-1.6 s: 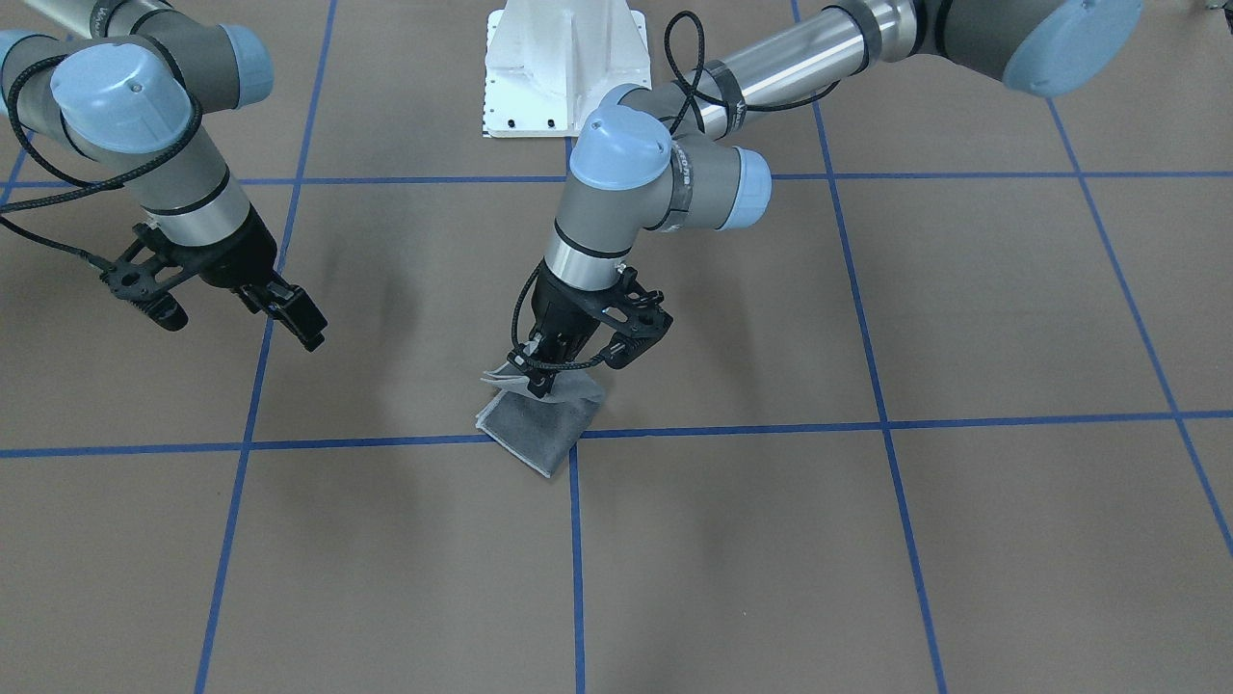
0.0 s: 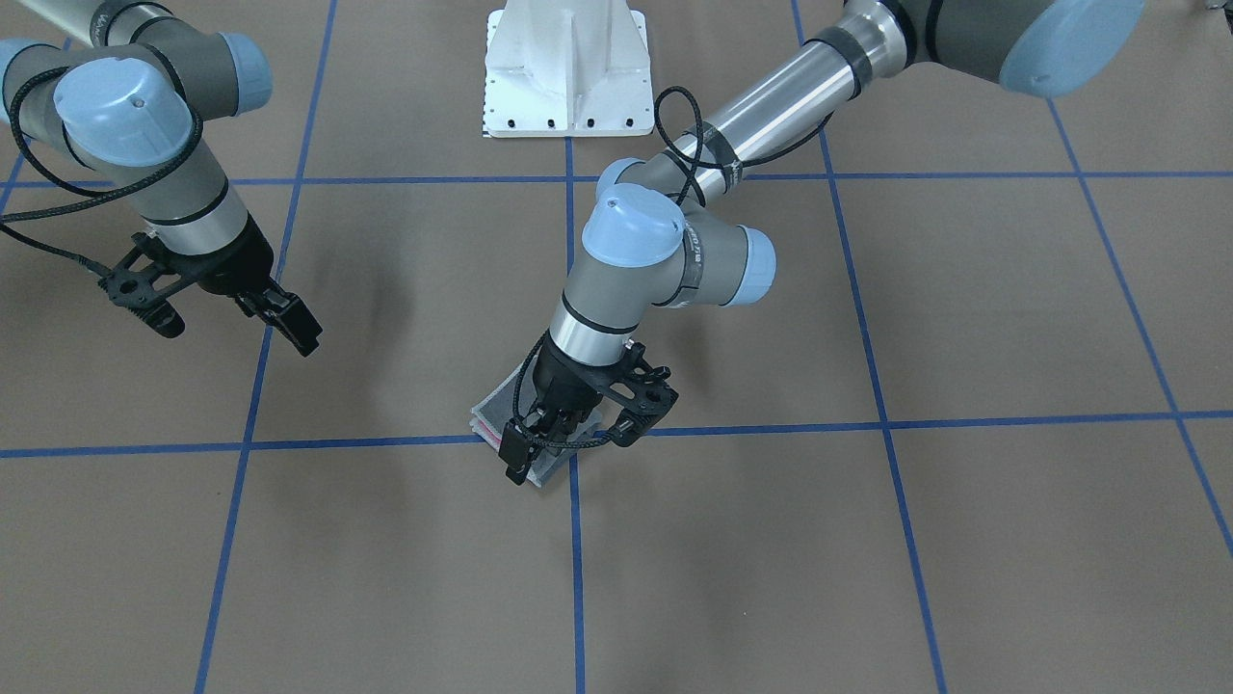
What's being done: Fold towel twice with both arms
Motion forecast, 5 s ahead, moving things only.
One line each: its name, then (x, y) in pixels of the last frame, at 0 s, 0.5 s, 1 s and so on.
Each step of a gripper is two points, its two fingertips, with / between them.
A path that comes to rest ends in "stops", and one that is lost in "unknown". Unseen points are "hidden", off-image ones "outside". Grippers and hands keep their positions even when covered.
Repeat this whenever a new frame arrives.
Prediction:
robot's left gripper: (547, 456)/(515, 480) (556, 450)/(505, 487) (599, 428)/(551, 467) (735, 406)/(700, 450) (800, 408)/(779, 445) (809, 413)/(793, 445) (808, 413)/(792, 445) (808, 412)/(791, 445) (807, 410)/(790, 443) (791, 415)/(773, 450) (643, 425)/(638, 431)
robot's right gripper: (310, 347)/(259, 311) (320, 346)/(269, 310) (382, 358)/(330, 323) (469, 402)/(417, 368) (550, 441)/(498, 409) (549, 440)/(533, 430) (530, 437)/(530, 437) (518, 440)/(518, 440) (501, 455)/(501, 455) (474, 471)/(474, 471) (393, 479)/(393, 479)

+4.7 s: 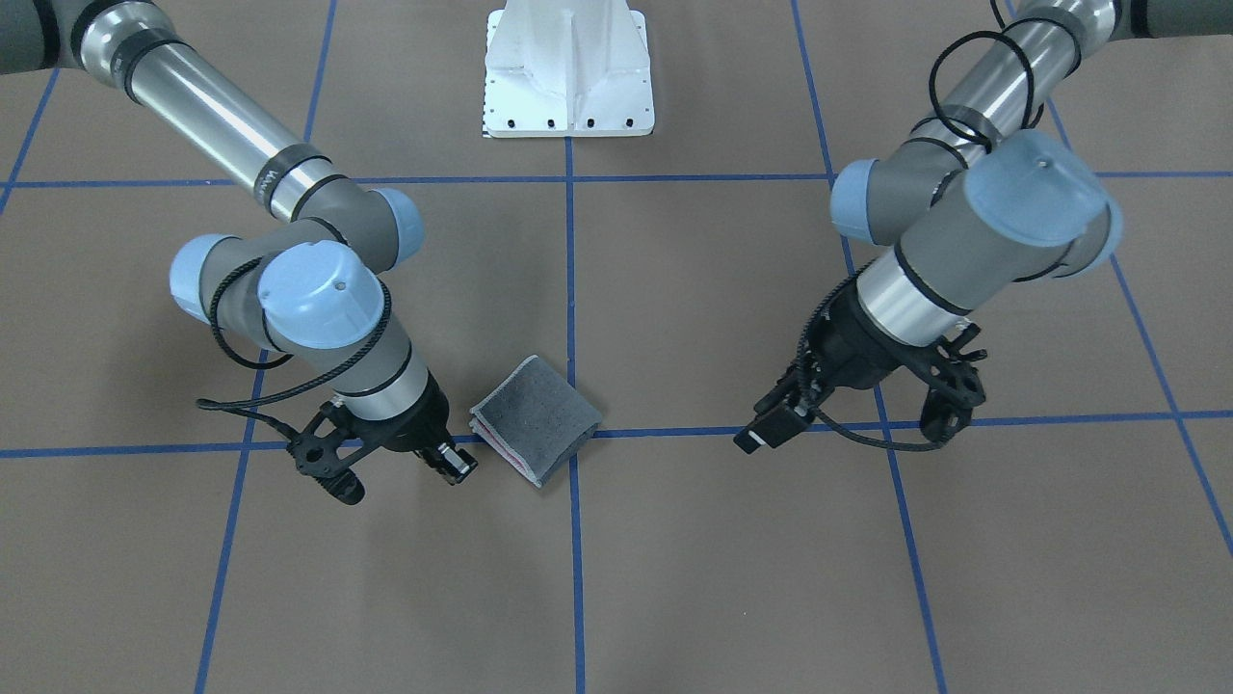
robot's left gripper: (757, 416)/(739, 447) (600, 426)/(600, 426) (561, 419)/(561, 419) (573, 425)/(573, 425) (586, 427)/(586, 427) (594, 422)/(594, 422) (649, 425)/(649, 425) (841, 399)/(835, 402) (1080, 364)/(1030, 366) outside/(1187, 332) outside/(1215, 298)
robot's right gripper: (454, 475)/(454, 475) (370, 477)/(370, 477) (327, 464)/(324, 462) (336, 473)/(297, 434) (335, 475)/(291, 431) (334, 476)/(290, 431) (298, 481)/(256, 434) (197, 454)/(143, 420) (84, 404)/(3, 395) outside outside

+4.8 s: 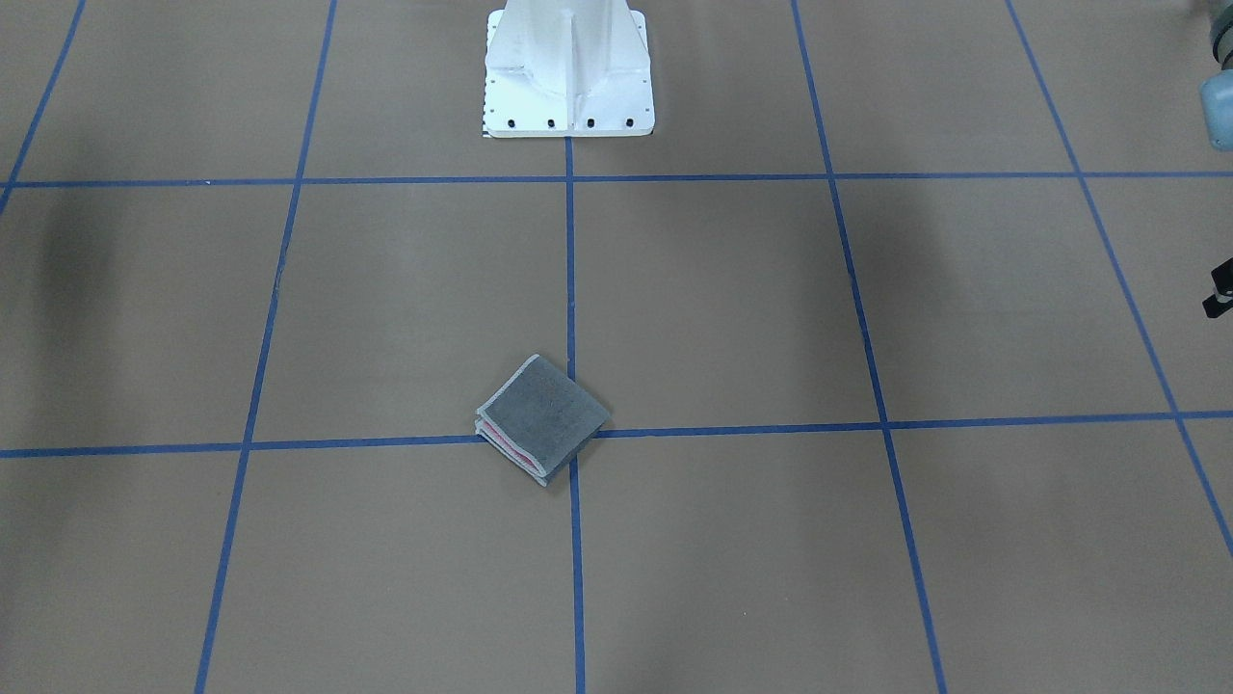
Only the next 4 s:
robot's left gripper: outside/(1208, 311) outside/(1223, 271) outside outside outside outside outside stops

